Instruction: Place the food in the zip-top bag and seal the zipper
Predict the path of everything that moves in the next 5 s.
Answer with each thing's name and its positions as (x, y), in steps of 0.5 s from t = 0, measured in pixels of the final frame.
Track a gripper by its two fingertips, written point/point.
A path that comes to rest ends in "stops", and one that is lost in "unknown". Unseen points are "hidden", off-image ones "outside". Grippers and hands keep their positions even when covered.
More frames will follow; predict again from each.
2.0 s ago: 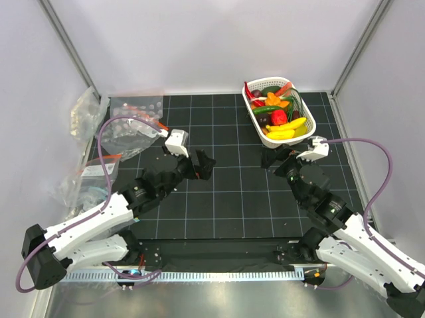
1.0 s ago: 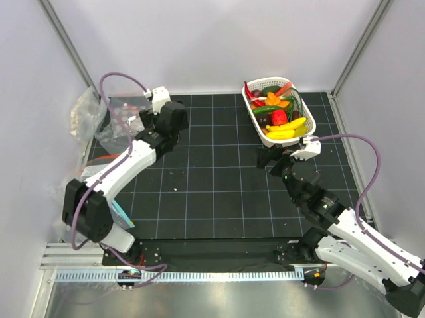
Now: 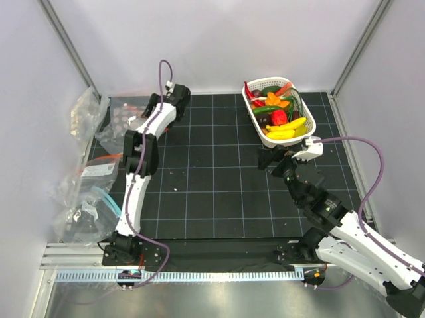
clear polka-dot zip-top bag: (136, 114) (141, 114) (209, 119) (236, 154) (230, 143) (233, 146) (235, 148) (235, 148) (237, 145) (234, 142) (224, 152)
robot's left gripper: (143, 117)/(157, 124) (155, 116)/(155, 116) (192, 118)/(192, 118) (212, 166)/(212, 166) (207, 159)/(207, 159) (209, 161)/(209, 161) (211, 162)/(211, 162) (211, 163)/(211, 163) (209, 164)/(211, 164) (176, 149)/(188, 150) (169, 148)/(186, 147)
robot's right gripper: (259, 149)/(281, 153) (259, 149)/(281, 153) (264, 148)/(286, 152) (264, 149)/(285, 153) (259, 150)/(279, 159) (267, 147)/(278, 161) (262, 142)/(267, 156) (259, 133)/(262, 145) (261, 134)/(261, 134) (268, 139)/(268, 139) (253, 147)/(254, 147)

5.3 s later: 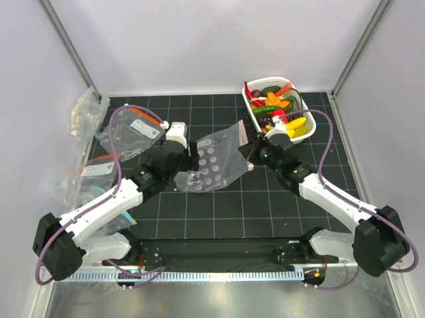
clear polka-dot zip-top bag: (216, 160) (202, 175) (191, 186) (186, 192) (183, 189) (181, 186) (184, 184) (192, 183) (200, 182) (204, 179) (196, 169)
robot's left gripper: (181, 154)/(198, 155) (180, 152)/(203, 150) (181, 153)/(202, 148) (189, 156)/(203, 153) (198, 157)/(198, 157) (200, 158)/(200, 158) (199, 157)/(199, 157) (209, 159)/(210, 159) (203, 161)/(217, 163) (212, 165)/(212, 165) (198, 151)/(198, 151)
robot's right gripper: (240, 149)/(240, 149) (223, 159)/(223, 159) (212, 165)/(212, 165) (204, 174)/(204, 173) (201, 173)/(209, 166) (205, 164)/(215, 160) (209, 164)/(209, 164) (215, 161)/(215, 161) (220, 158)/(220, 158) (227, 154)/(227, 154) (225, 155)/(225, 155)

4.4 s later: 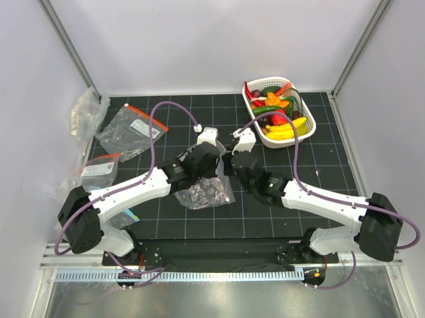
clear polka-dot zip-top bag: (205, 180) (197, 170) (190, 161) (189, 159) (190, 159) (191, 160) (191, 160) (192, 160) stops
yellow banana: (287, 126) (287, 126) (287, 126) (287, 126) (287, 126) (287, 126) (287, 126) (287, 126) (287, 126) (288, 126) (295, 119)
robot's left gripper: (212, 165)/(213, 165) (203, 150)/(203, 150) (191, 151)/(192, 152) (192, 158)/(193, 159) (194, 156)/(194, 156) (198, 155)/(198, 155) (199, 155)/(199, 155) (200, 156)/(200, 156) stops
robot's right gripper: (225, 156)/(225, 156) (225, 155)/(225, 155) (228, 156)/(229, 156) (225, 156)/(227, 156) (222, 155)/(228, 155) (223, 151)/(233, 151) (253, 135)/(265, 137) (279, 118)/(294, 128) (288, 114)/(303, 124) (298, 118)/(304, 123) (313, 106)/(319, 112)

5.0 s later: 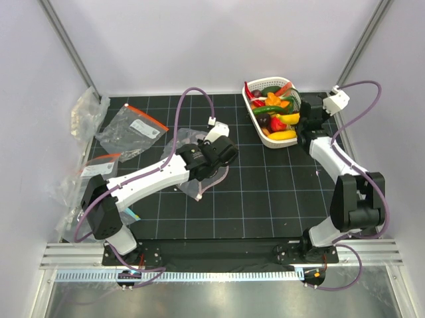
clear polka-dot zip-top bag: (195, 162) (208, 160) (214, 160) (215, 163) (218, 166) (220, 166) (222, 162) (227, 150) (203, 149) (197, 156) (196, 161)
yellow banana: (296, 118) (263, 138) (259, 144) (251, 151) (243, 157) (238, 160) (232, 161) (221, 159) (191, 159) (186, 169) (185, 173)
robot's left gripper: (202, 159)/(202, 159) (209, 154)/(209, 154) (223, 150)/(223, 150) (219, 154)/(219, 154) (229, 161)/(229, 161) (231, 160)/(231, 160) (236, 146)/(236, 146) (224, 140)/(224, 140) (198, 129)/(198, 129) (196, 135)/(196, 135) (200, 143)/(200, 143)
robot's right gripper: (312, 107)/(318, 113) (275, 121)/(283, 125) (263, 131)/(271, 132) (263, 133)/(270, 133) (247, 139)/(255, 138) (243, 144)/(251, 142) (235, 147)/(254, 141) (236, 133)/(243, 133) (226, 142)/(227, 142) (218, 143)/(233, 142) (251, 127)/(269, 131)

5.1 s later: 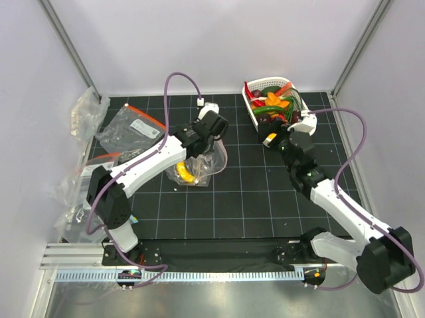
clear polka-dot zip-top bag: (197, 161) (198, 161) (199, 161) (199, 161) (199, 161) (199, 161) (200, 162) (209, 155) (223, 148) stops
yellow banana: (185, 173) (187, 173) (187, 174) (187, 174) (187, 174) (187, 174) (188, 174) (195, 168) (208, 160) (212, 160) (215, 159)
red apple: (278, 123) (278, 123) (278, 124) hidden (256, 136) (267, 135) (282, 135) (273, 135) (266, 136) (259, 142) (248, 146)
dark purple round fruit: (264, 120) (264, 120) (264, 120) (265, 125) (266, 129) (266, 129) (268, 131) (268, 131) hidden hidden hidden
robot's left gripper: (202, 144)/(202, 144) (208, 145)/(208, 145) (209, 145)/(209, 145) (210, 145)/(210, 145) (210, 145)/(210, 145) (210, 145)/(210, 145) (212, 146)/(212, 146) (230, 145)/(230, 145) (247, 135)/(247, 135) (250, 136)/(250, 136) (250, 131)/(250, 131)
robot's right gripper: (260, 125)/(279, 131) (273, 115)/(292, 122) (272, 119)/(289, 123) (288, 115)/(302, 120) (252, 128)/(266, 131) (264, 125)/(277, 129) (280, 128)/(292, 135) (269, 128)/(280, 134) (263, 127)/(274, 132) (254, 131)/(265, 136) (251, 131)/(265, 137)

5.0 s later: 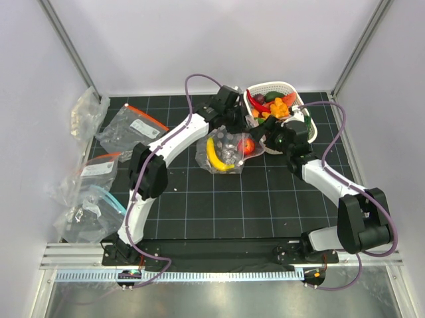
clear polka-dot zip-top bag: (226, 147) (219, 139) (202, 149) (172, 138) (178, 160) (187, 162) (191, 164) stops
yellow banana: (215, 159) (209, 156) (195, 163) (165, 153) (169, 176) (176, 177) (179, 178) (180, 178) (181, 178) stops
red apple: (246, 146) (223, 149) (205, 156) (174, 140) hidden (184, 167) (184, 168) (185, 169) (185, 168) (186, 166) (188, 166)
dark purple round fruit: hidden hidden hidden hidden hidden (268, 131) (269, 130) (271, 126) (261, 132) (232, 151) (218, 158)
robot's left gripper: (250, 131)/(250, 131) (228, 122)/(228, 122) (197, 140)/(197, 140) (165, 122)/(165, 122) (201, 147)/(201, 147) (206, 144)/(206, 144) (213, 150)/(213, 150) (213, 150)/(213, 150) (212, 149)/(212, 149) (209, 146)/(209, 146) (208, 148)/(208, 148)
robot's right gripper: (251, 131)/(265, 137) (247, 132)/(260, 138) (237, 129)/(250, 132) (244, 127)/(258, 129) (255, 127)/(272, 135) (260, 119)/(278, 130) (261, 124)/(279, 134) (269, 125)/(281, 133) (253, 128)/(267, 133) (226, 148)/(239, 146) (214, 157)/(228, 151)

